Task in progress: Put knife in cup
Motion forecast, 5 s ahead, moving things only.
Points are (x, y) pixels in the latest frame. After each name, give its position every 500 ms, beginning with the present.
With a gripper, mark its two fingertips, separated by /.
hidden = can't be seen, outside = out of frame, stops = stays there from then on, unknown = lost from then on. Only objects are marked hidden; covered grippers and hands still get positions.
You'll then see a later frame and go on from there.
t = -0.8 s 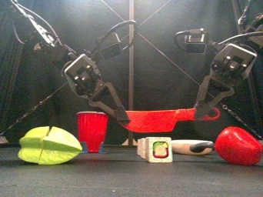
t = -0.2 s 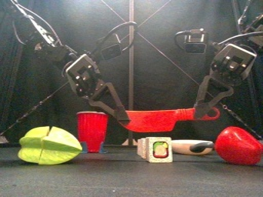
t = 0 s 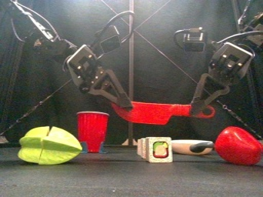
red plastic knife: (158, 112) (152, 98) (149, 91) (139, 76) (130, 64) (137, 67) (129, 53) (119, 72) (114, 89) (112, 93) (111, 99)
left gripper: (130, 109)/(124, 110) (123, 80)/(117, 90) (107, 53)/(108, 66) (80, 73)/(77, 83) (71, 93)/(66, 102) (71, 98)/(65, 107) (71, 99)/(65, 107) (66, 104)/(59, 111) stops
right gripper: (192, 115)/(192, 111) (184, 107)/(184, 103) (175, 98)/(175, 94) (157, 81)/(156, 78) (143, 67)/(143, 64) (150, 68)/(150, 65) (145, 51)/(145, 48) (139, 65)/(138, 62) (134, 79)/(132, 76) (130, 83)/(129, 81) (129, 88)/(128, 85)

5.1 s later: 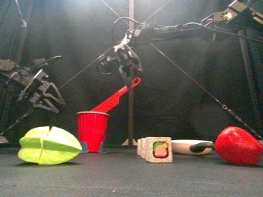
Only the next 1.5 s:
red plastic knife: (112, 101) (109, 108) (104, 113) (97, 117)

